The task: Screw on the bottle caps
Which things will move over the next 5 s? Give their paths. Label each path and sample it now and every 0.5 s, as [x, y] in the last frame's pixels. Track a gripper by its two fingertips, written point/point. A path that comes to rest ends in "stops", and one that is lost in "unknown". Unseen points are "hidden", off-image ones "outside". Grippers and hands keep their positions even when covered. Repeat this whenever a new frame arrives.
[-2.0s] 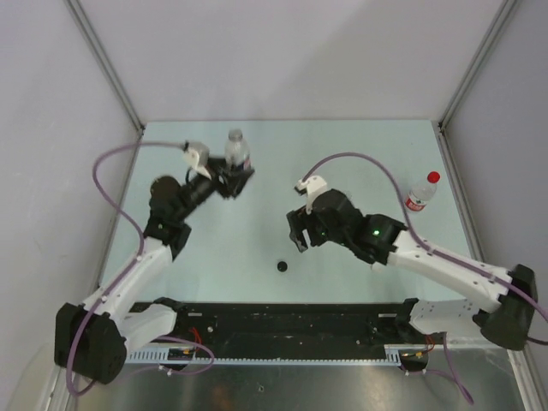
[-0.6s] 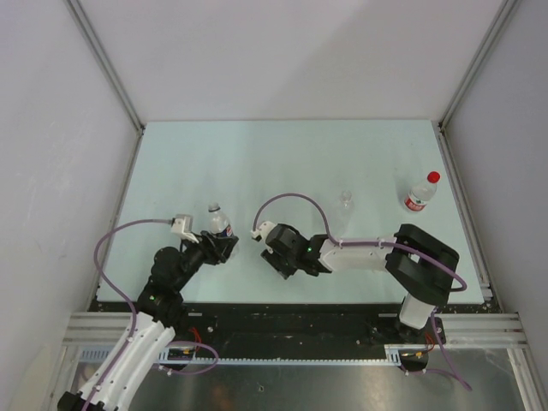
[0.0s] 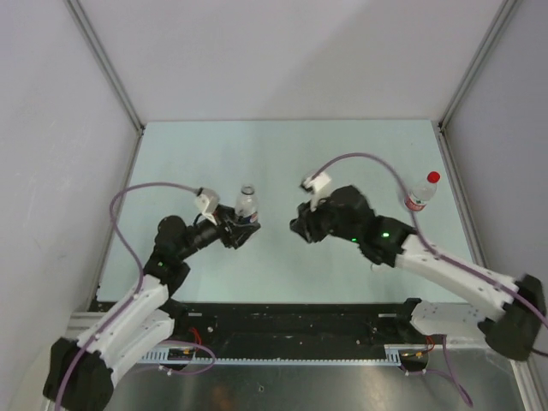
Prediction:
clear labeled plastic bottle: [247, 211] [269, 253] [281, 257] [285, 260] [286, 260] [286, 260] [287, 259] [286, 261] [285, 261] [285, 258] [286, 252]
black bottle cap: hidden [315, 233] [307, 248] [298, 251] [298, 250] [299, 250] [302, 250] [297, 250] [296, 250] [297, 246] [299, 241]
robot's left gripper: [248, 213]/[259, 224] [278, 252]/[274, 270] [288, 257]/[282, 275] [293, 261]/[286, 278] [293, 260]/[287, 277] [293, 260]/[287, 278] [294, 257]/[288, 275] [295, 262]/[289, 279] [293, 263]/[288, 280] [290, 256]/[288, 273] [289, 250]/[289, 268]
robot's right gripper: [291, 228]/[298, 222] [313, 235]/[317, 226] [306, 250]/[308, 242] [303, 251]/[306, 243] [301, 250]/[304, 241] [300, 251]/[303, 243] [303, 251]/[305, 241] [298, 252]/[301, 244] [297, 258]/[299, 248] [296, 248]/[301, 242] [296, 241]/[304, 238]

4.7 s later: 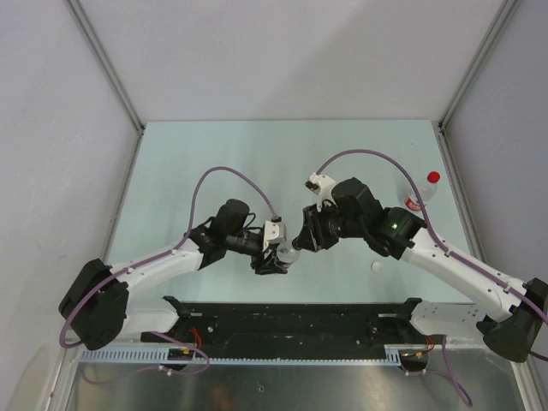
clear labeled plastic bottle: [285, 255] [287, 249] [291, 244] [295, 240] [290, 251] [287, 259] [287, 260] [286, 261] [285, 261] [277, 244] [272, 232]
black bottle cap: [297, 243] [301, 239] [305, 233] [308, 227] [301, 241] [296, 250] [296, 252] [296, 254] [295, 253] [290, 235] hidden
robot's left gripper: [289, 253]/[288, 270] [295, 244]/[295, 262] [302, 239]/[302, 258] [304, 237]/[304, 255] [300, 251]/[295, 270] [298, 258]/[291, 276] [298, 258]/[291, 276] [297, 259]/[290, 277] [296, 259]/[289, 277] [284, 236]/[286, 256] [271, 227]/[279, 244]
robot's right gripper: [296, 244]/[302, 240] [296, 242]/[306, 238] [297, 243]/[312, 234] [305, 251]/[324, 227] [320, 269]/[325, 230] [301, 264]/[300, 232] [297, 262]/[296, 242] [296, 261]/[294, 246] [294, 258]/[294, 247] [286, 235]/[291, 227] [281, 218]/[290, 217]

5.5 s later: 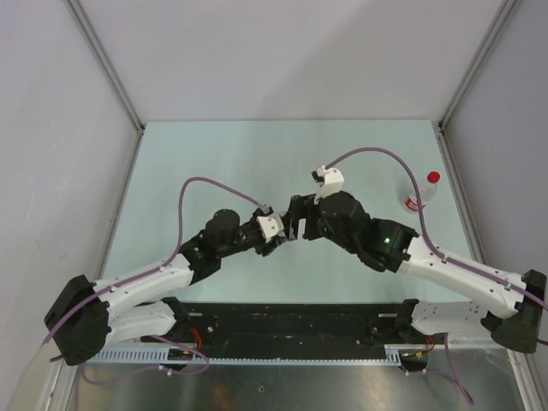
clear labeled plastic bottle: [277, 229] [280, 234] [282, 251] [280, 256] [280, 258] [280, 259] [280, 258] [276, 239] [270, 229] [275, 229] [281, 238]
black bottle cap: hidden [294, 223] [290, 245] [290, 251] [290, 253] [290, 255] [290, 254] [289, 233] hidden [297, 222] [296, 231]
robot's left gripper: [281, 220]/[289, 237] [292, 223]/[297, 242] [290, 246]/[288, 266] [290, 254]/[286, 273] [291, 256]/[286, 275] [291, 256]/[286, 275] [291, 257]/[286, 276] [279, 229]/[284, 248] [267, 218]/[276, 235] [276, 216]/[285, 233] [289, 234]/[294, 253]
robot's right gripper: [280, 220]/[305, 214] [304, 243]/[325, 215] [312, 275]/[311, 237] [297, 276]/[292, 243] [293, 272]/[290, 245] [291, 267]/[289, 248] [290, 262]/[289, 250] [286, 231]/[292, 223] [283, 214]/[291, 213] [281, 206]/[306, 200] [311, 212]/[335, 189]

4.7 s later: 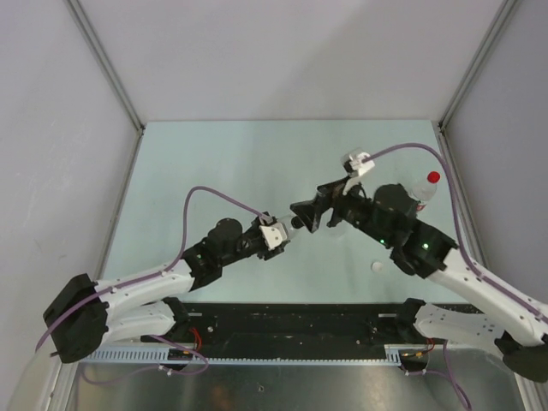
clear labeled plastic bottle: [281, 232] [281, 245] [280, 255] [279, 263] [279, 263] [279, 262] [279, 259] [281, 242] [284, 233] [288, 232] [288, 249]
black bottle cap: [297, 222] [295, 240] [293, 252] [291, 261] [291, 261] [291, 260] [291, 255] [293, 233] hidden [302, 223] [299, 244]
robot's left gripper: [282, 222]/[290, 240] [290, 241]/[292, 261] [289, 256]/[285, 276] [288, 258]/[284, 278] [288, 259]/[284, 279] [288, 260]/[284, 280] [287, 253]/[284, 273] [284, 234]/[289, 253] [284, 227]/[293, 243] [291, 223]/[300, 240] [297, 245]/[298, 265]
robot's right gripper: [292, 204]/[317, 187] [318, 225]/[340, 197] [303, 268]/[306, 236] [293, 277]/[292, 255] [292, 276]/[291, 254] [291, 269]/[291, 256] [291, 260]/[292, 249] [290, 234]/[296, 227] [298, 218]/[306, 218] [293, 223]/[321, 211] [314, 282]/[319, 241]

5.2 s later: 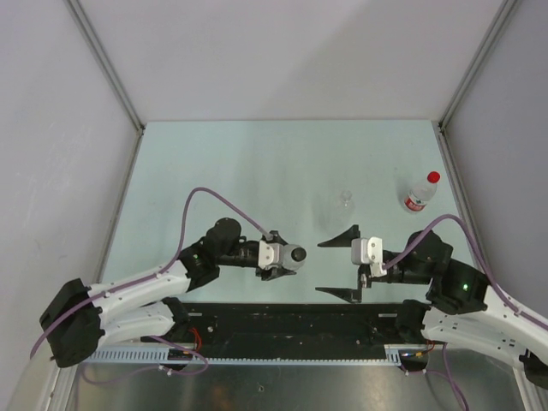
clear labeled plastic bottle: [287, 257] [288, 265] [288, 265] [288, 265] [287, 258] [284, 242] [284, 232] [288, 242] [292, 257] [291, 267] [290, 270]
black bottle cap: [298, 254] [299, 263] [299, 263] [299, 263] [299, 255] hidden hidden hidden [307, 253] [305, 267] [304, 270]
robot's left gripper: [297, 251]/[296, 271] [296, 260]/[294, 280] [296, 261]/[293, 281] [296, 261]/[293, 281] [295, 258]/[293, 278] [279, 231]/[287, 249] [274, 224]/[285, 239] [284, 220]/[296, 235] [295, 250]/[298, 269] [294, 261]/[294, 281] [293, 262]/[293, 282]
robot's right gripper: [314, 286]/[316, 246] [300, 281]/[298, 253] [297, 277]/[296, 253] [296, 274]/[296, 254] [296, 267]/[297, 255] [290, 229]/[298, 224] [293, 219]/[300, 220] [283, 222]/[307, 211] [307, 277]/[313, 237] [306, 295]/[302, 260] [304, 288]/[302, 262]

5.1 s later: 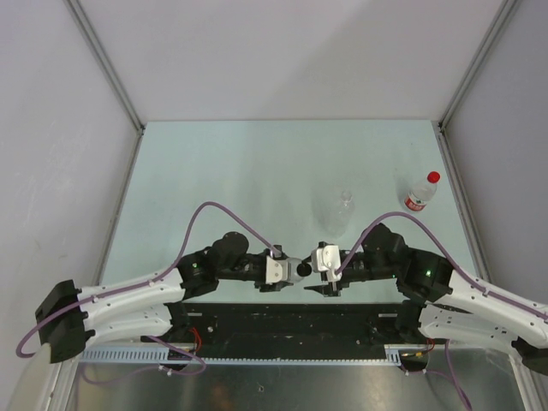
clear labeled plastic bottle: [289, 270] [290, 269] [290, 268] [285, 251] [276, 225] [281, 223] [280, 237] [326, 205] [369, 175] [386, 165] [381, 187]
black bottle cap: [304, 270] [304, 269] [304, 267] [299, 248] [291, 219] [294, 217] [290, 231] hidden hidden hidden hidden
robot's left gripper: [293, 262]/[293, 282] [294, 263]/[293, 283] [293, 262]/[293, 282] [282, 242]/[287, 261] [272, 216]/[282, 232] [279, 213]/[290, 229] [286, 227]/[294, 246] [286, 227]/[298, 256] [274, 214]/[295, 240] [266, 208]/[290, 229] [264, 209]/[289, 229]
robot's right gripper: [304, 287]/[302, 263] [304, 282]/[304, 258] [304, 272]/[304, 261] [296, 252]/[300, 243] [288, 232]/[294, 230] [292, 231]/[307, 226] [293, 239]/[312, 216] [287, 228]/[293, 220] [395, 152]/[406, 154] [394, 148]/[404, 150] [385, 172]/[394, 173]

